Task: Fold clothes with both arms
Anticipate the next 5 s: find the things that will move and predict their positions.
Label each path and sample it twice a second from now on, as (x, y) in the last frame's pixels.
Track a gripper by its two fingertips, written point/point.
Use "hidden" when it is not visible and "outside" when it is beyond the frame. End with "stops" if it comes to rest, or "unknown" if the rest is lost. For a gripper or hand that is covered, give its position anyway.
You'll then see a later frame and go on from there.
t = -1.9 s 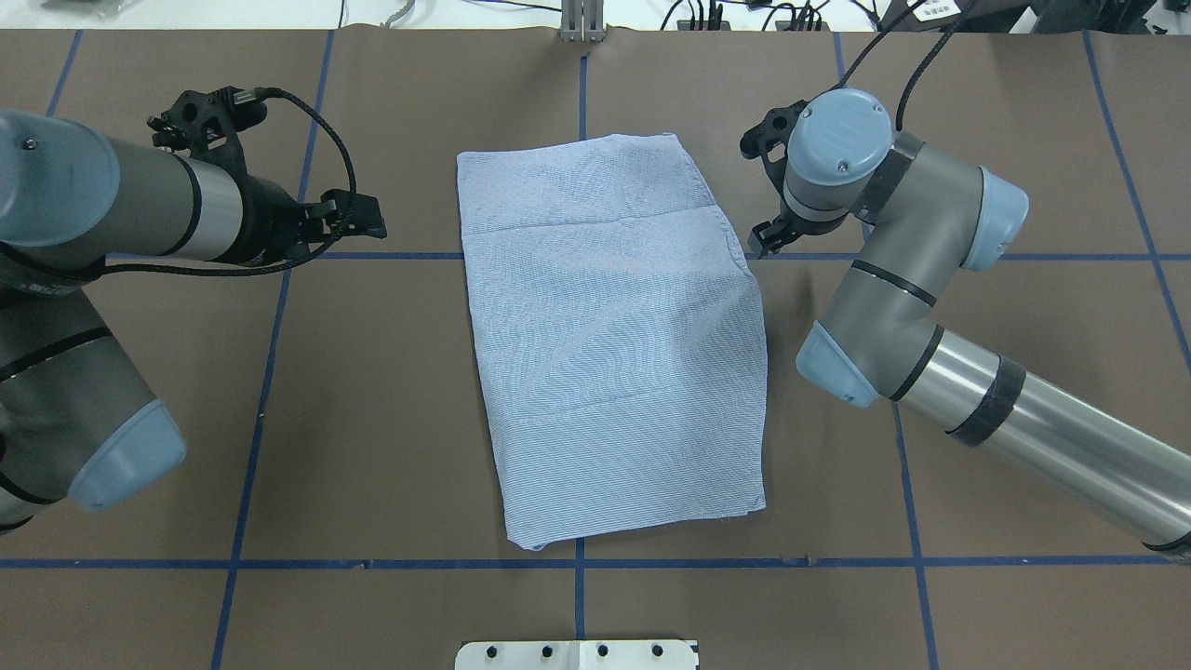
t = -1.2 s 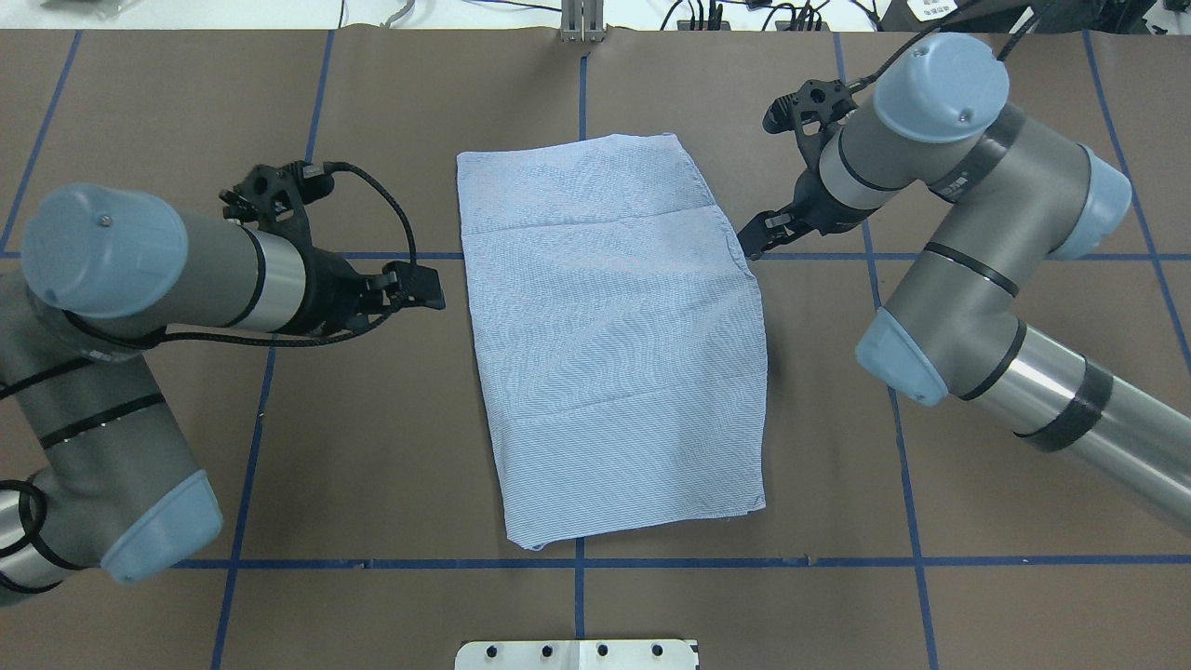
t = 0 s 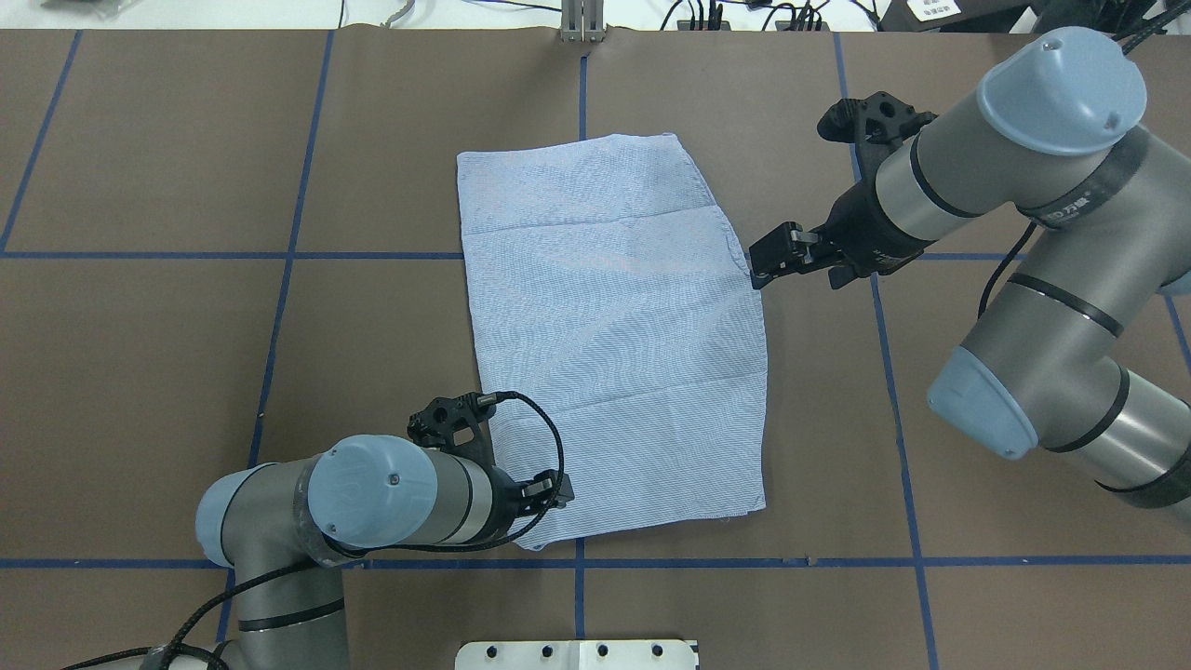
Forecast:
robot's left gripper: (500, 518)/(560, 497) (506, 523)/(558, 506) (522, 522)/(548, 513) (535, 516)/(540, 514) (532, 496)/(533, 496) (526, 478)/(527, 478) (524, 468)/(525, 468) stops
robot's right gripper: (756, 282)/(828, 281) (757, 282)/(828, 281) (757, 282)/(829, 281) (760, 284)/(832, 288) (716, 325)/(789, 344) (665, 416)/(737, 442) (664, 479)/(730, 516) (676, 496)/(736, 544) (674, 490)/(733, 539) (675, 481)/(732, 530) (676, 480)/(732, 529)

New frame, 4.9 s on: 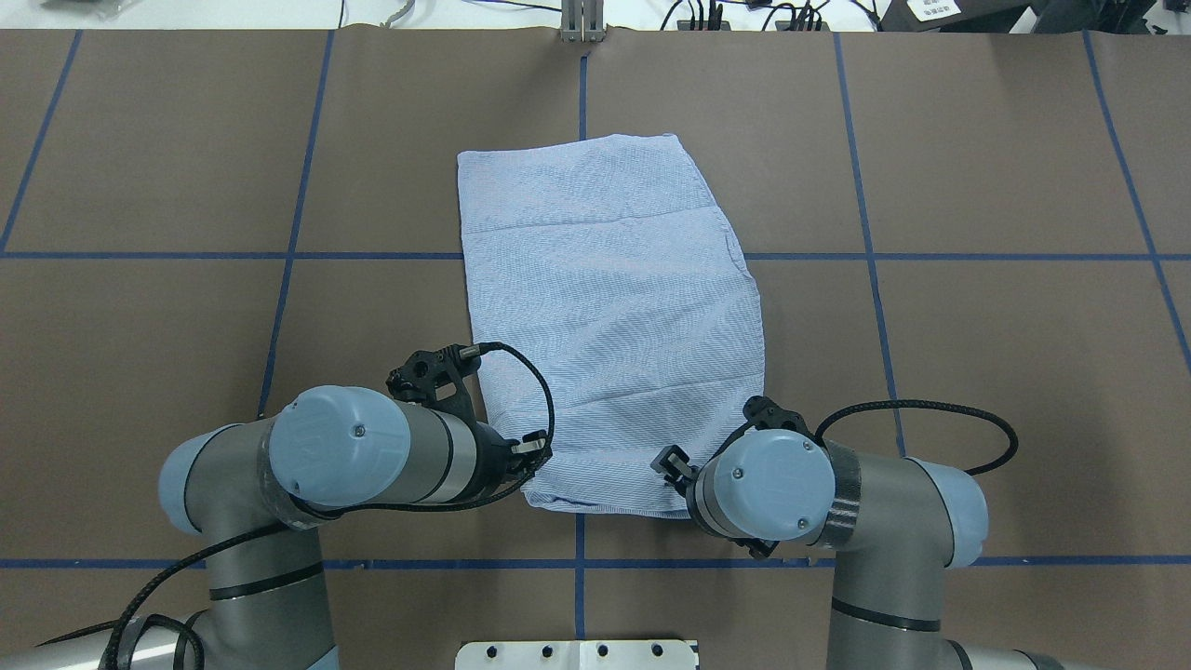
light blue striped garment: (612, 333) (612, 333) (612, 333) (612, 332) (612, 331) (609, 333) (603, 353) (588, 389) (568, 430) (567, 425) (571, 406)
robot's left gripper: (527, 468)/(528, 468) (528, 468)/(528, 467) (527, 468)/(528, 468) (527, 467)/(528, 467) (526, 466)/(527, 466) (522, 468)/(522, 468) (495, 487)/(496, 486) (450, 559)/(451, 558) (437, 609)/(438, 609) (435, 497)/(435, 496) (450, 397)/(450, 397)
robot's right gripper: (676, 480)/(733, 529) (676, 480)/(732, 528) (677, 481)/(732, 529) (689, 492)/(716, 515) (698, 497)/(701, 500) (690, 492)/(692, 494) (681, 516)/(683, 518) (683, 565)/(685, 567) (677, 559)/(680, 562) (662, 452)/(665, 454) (650, 362)/(652, 364)

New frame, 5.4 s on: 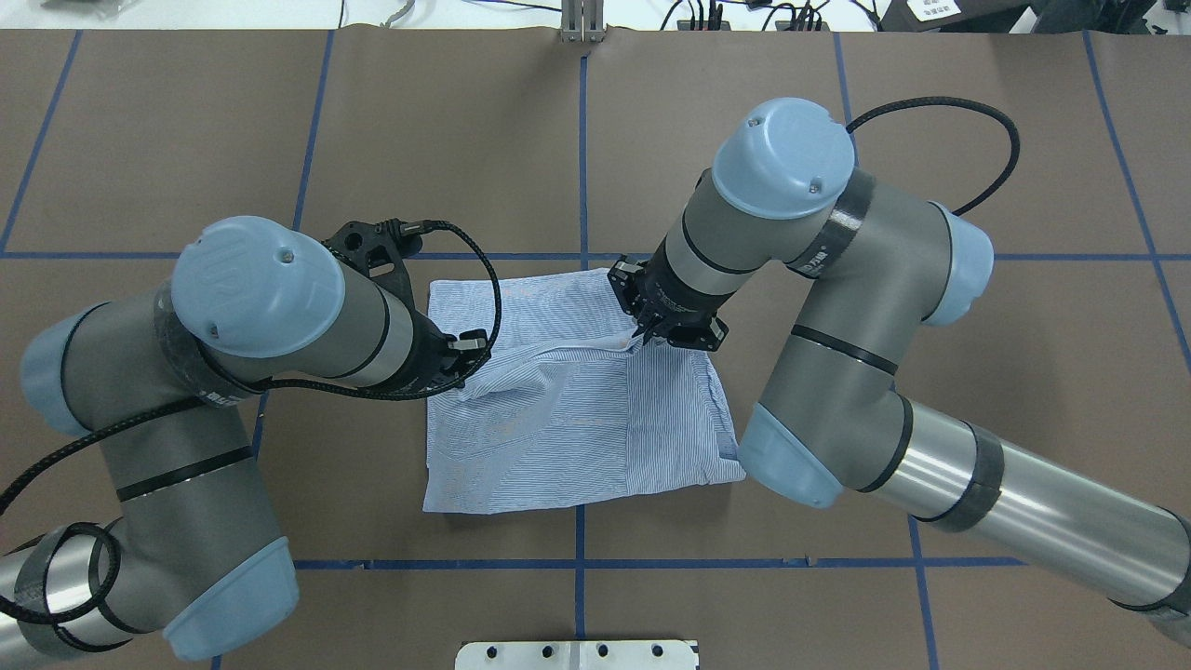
light blue striped garment: (573, 393) (568, 385) (562, 375) (561, 369) (559, 362) stops
robot's left gripper: (456, 377)/(457, 377) (450, 334)/(451, 334) (458, 306)/(458, 306) (452, 289)/(453, 289) (415, 267)/(452, 255) (381, 255)/(448, 232) (293, 224)/(367, 210) (122, 167)/(201, 173) outside outside outside
robot's right gripper: (642, 335)/(644, 337) (624, 315)/(626, 316) (616, 307)/(618, 309) (614, 293)/(615, 295) (612, 241)/(643, 263) (596, 220)/(656, 260) (676, 188)/(744, 214) (875, 161)/(954, 161) (1119, 187)/outside outside outside

